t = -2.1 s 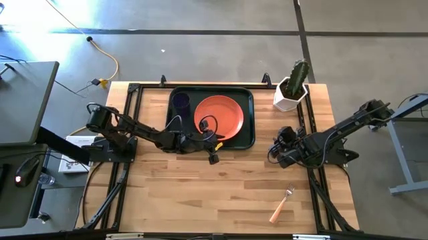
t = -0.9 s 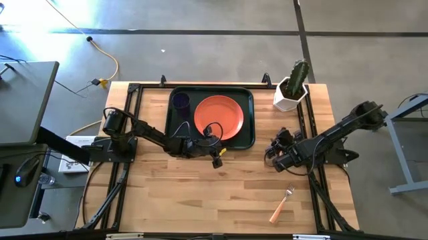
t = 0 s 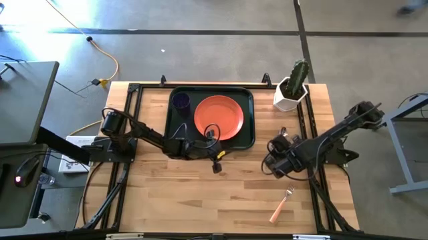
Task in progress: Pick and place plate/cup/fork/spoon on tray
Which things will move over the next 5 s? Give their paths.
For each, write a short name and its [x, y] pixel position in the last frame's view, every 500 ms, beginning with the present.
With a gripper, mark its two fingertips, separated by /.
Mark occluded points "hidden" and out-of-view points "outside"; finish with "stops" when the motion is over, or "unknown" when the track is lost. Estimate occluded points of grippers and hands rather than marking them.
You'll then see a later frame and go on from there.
spoon with wooden handle: [282, 146] [282, 146] [282, 146] [282, 146] [282, 146] [281, 146] [278, 147] [272, 148] [266, 152] [262, 154] [262, 154]
robot's left gripper: [231, 148]/[232, 151] [231, 149]/[231, 153] [228, 149]/[229, 152] [227, 151]/[228, 155] [217, 144]/[218, 147] [215, 139]/[216, 143] [208, 135]/[210, 138] stops
robot's right gripper: [272, 150]/[276, 147] [285, 152]/[289, 150] [284, 149]/[288, 148] [280, 141]/[285, 141] [282, 142]/[287, 141] [281, 142]/[285, 141] [279, 143]/[284, 142] [268, 145]/[272, 144] [264, 149]/[268, 147] [259, 152]/[262, 150] [259, 153]/[262, 151]

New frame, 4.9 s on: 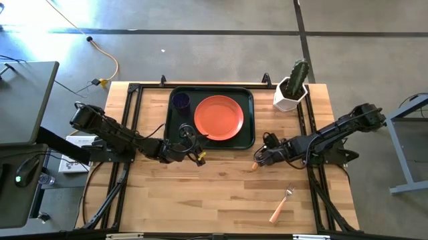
robot's left gripper: [209, 135]/[210, 139] [209, 135]/[210, 139] [209, 135]/[210, 139] [212, 138]/[213, 142] [212, 139]/[214, 142] [213, 141]/[214, 144] [214, 144]/[215, 148] [214, 144]/[215, 148] [213, 144]/[214, 148] [210, 140]/[212, 144] [209, 140]/[211, 144]
robot's right gripper: [259, 153]/[262, 151] [260, 155]/[263, 153] [259, 155]/[262, 153] [254, 150]/[257, 147] [253, 146]/[255, 144] [258, 144]/[261, 141] [266, 134]/[270, 132] [270, 133]/[273, 130] [272, 130]/[280, 127] [267, 138]/[274, 134] [265, 144]/[272, 139]

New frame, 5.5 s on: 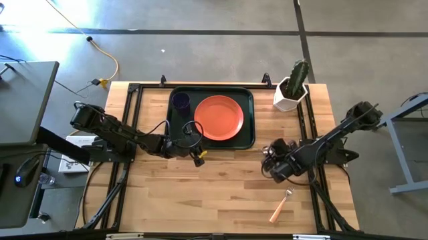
spoon with wooden handle: [268, 153] [265, 151] [261, 149] [257, 147] [252, 148] [247, 155] [247, 167] [243, 165] stops
robot's left gripper: [209, 139]/[210, 143] [209, 138]/[211, 141] [208, 136]/[210, 139] [208, 136]/[210, 139] [208, 136]/[210, 139] [208, 136]/[210, 139] [219, 149]/[219, 153] [230, 155]/[230, 163] [242, 160]/[241, 168] [242, 163]/[242, 166] [242, 165]/[242, 165]
robot's right gripper: [265, 154]/[272, 149] [264, 152]/[272, 150] [265, 152]/[273, 152] [264, 147]/[269, 147] [265, 143]/[268, 143] [266, 144]/[266, 144] [253, 152]/[253, 151] [245, 154]/[245, 154] stops

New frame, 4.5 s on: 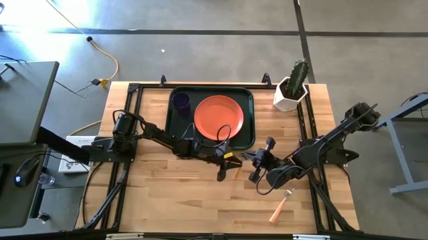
spoon with wooden handle: [241, 165] [241, 164] [241, 164] [236, 163] [232, 162] [230, 161] [229, 161] [229, 160] [229, 159] [224, 156] [203, 141]
robot's left gripper: [242, 163]/[242, 166] [242, 165]/[242, 165] [241, 166]/[241, 166] [239, 160]/[239, 160] [236, 154]/[236, 154] [233, 162]/[233, 163] [233, 159]/[233, 164] [233, 159]/[233, 164] [229, 163]/[229, 164] [231, 155]/[231, 155] [208, 135]/[208, 136]
robot's right gripper: [244, 152]/[244, 152] [243, 153]/[243, 153] [243, 153]/[243, 153] [244, 149]/[244, 149] [252, 141]/[252, 141] [260, 143]/[260, 143] [260, 143]/[260, 143] [260, 144]/[260, 144] [260, 145]/[260, 145] [260, 147]/[260, 147] [262, 151]/[262, 151]

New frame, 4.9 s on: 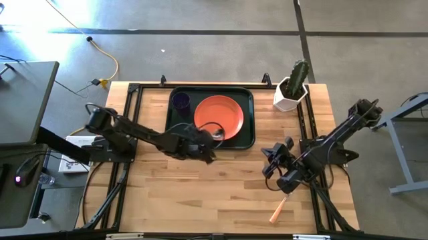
spoon with wooden handle: [209, 143] [183, 130] [181, 126] stops
fork with wooden handle: [282, 204] [282, 204] [282, 204] [282, 204] [282, 204] [282, 204] [282, 204] [282, 204] [282, 204] [281, 200] [280, 195]
purple cup: [181, 105] [181, 105] [180, 100] [178, 95] stops
robot's left gripper: [213, 138]/[213, 139] [185, 124]/[186, 124] [181, 121]/[181, 121] [180, 114]/[180, 114] [180, 117]/[181, 117] [182, 118]/[184, 118] [186, 118]/[188, 118] [210, 136]/[211, 138] stops
robot's right gripper: [261, 150]/[261, 150] [262, 150]/[262, 150] [262, 150]/[262, 150] [262, 150]/[262, 150] [262, 151]/[262, 151] [262, 150]/[262, 150] [261, 152]/[263, 150] [278, 185]/[280, 179] [288, 208]/[286, 202] [286, 202]/[284, 196] [285, 194]/[282, 188]

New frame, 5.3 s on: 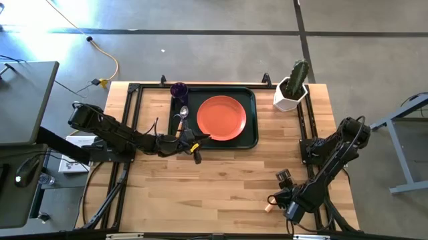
fork with wooden handle: [280, 195] [280, 195] [284, 198] [286, 197] [289, 195] [290, 193] [289, 193] [288, 195] [288, 198] stops
robot's right gripper: [283, 193]/[281, 187] [282, 190]/[280, 184] [283, 188]/[282, 183] [285, 185]/[285, 184] [290, 184]/[289, 180] [298, 190]/[295, 183] [296, 186]/[296, 186] [294, 188]/[294, 186] [293, 196]/[289, 189] [290, 195]/[287, 190] [288, 193]/[288, 192]

